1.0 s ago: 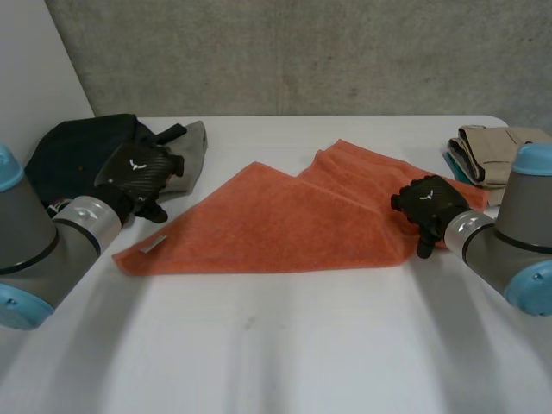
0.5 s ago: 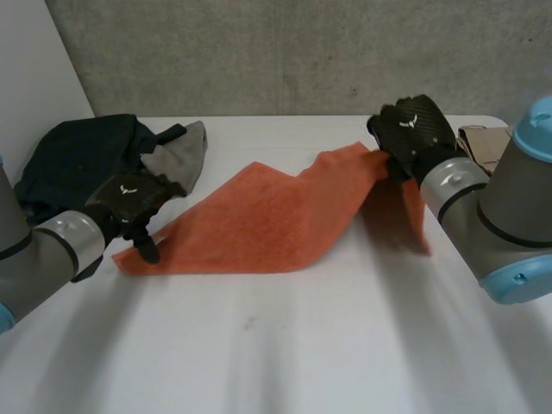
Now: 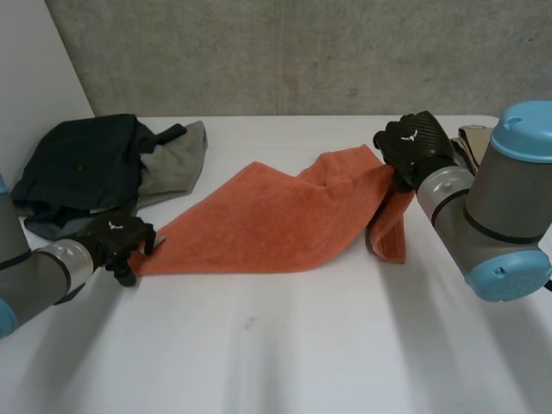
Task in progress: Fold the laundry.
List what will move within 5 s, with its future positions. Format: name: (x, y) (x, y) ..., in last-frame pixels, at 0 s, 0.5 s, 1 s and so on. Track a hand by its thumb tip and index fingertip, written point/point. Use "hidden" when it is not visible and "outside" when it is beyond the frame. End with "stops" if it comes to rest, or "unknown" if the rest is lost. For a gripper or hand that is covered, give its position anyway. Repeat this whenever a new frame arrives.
orange towel: (278, 216) (302, 206) (327, 196) (329, 246) (311, 226) (287, 175) (323, 235) (295, 85) (282, 94) (310, 193) (310, 193)
left robot hand: (130, 281)/(149, 250) (130, 206)/(141, 179) (130, 132)/(133, 108) (153, 164)/(156, 147) (158, 114)/(159, 96) (183, 41)/(183, 18) (147, 209)/(153, 191) outside (127, 66)/(127, 49) (138, 189)/(143, 174) (129, 197)/(136, 179)
right robot hand: (398, 185)/(385, 160) (405, 141)/(393, 115) (411, 96)/(402, 70) (379, 182)/(354, 118) (415, 240)/(394, 180) (356, 299)/(353, 265) (470, 209)/(445, 179) outside (437, 131)/(419, 96) (444, 249)/(439, 204) (487, 240)/(481, 221)

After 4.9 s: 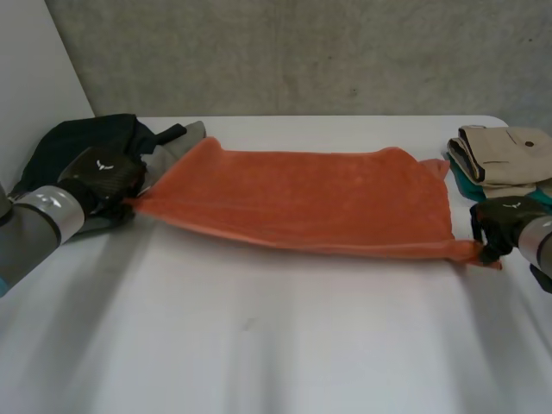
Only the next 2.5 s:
orange towel: (310, 200) (309, 166) (308, 131) (309, 65) (306, 158) (310, 257)
left robot hand: (129, 211)/(137, 194) (126, 138)/(131, 121) (123, 65)/(125, 48) outside (132, 160)/(143, 141) (91, 335)/(123, 306)
right robot hand: (484, 258)/(478, 239) (497, 167)/(495, 149) (510, 77)/(512, 58) outside (500, 165)/(491, 145) (549, 302)/(532, 288)

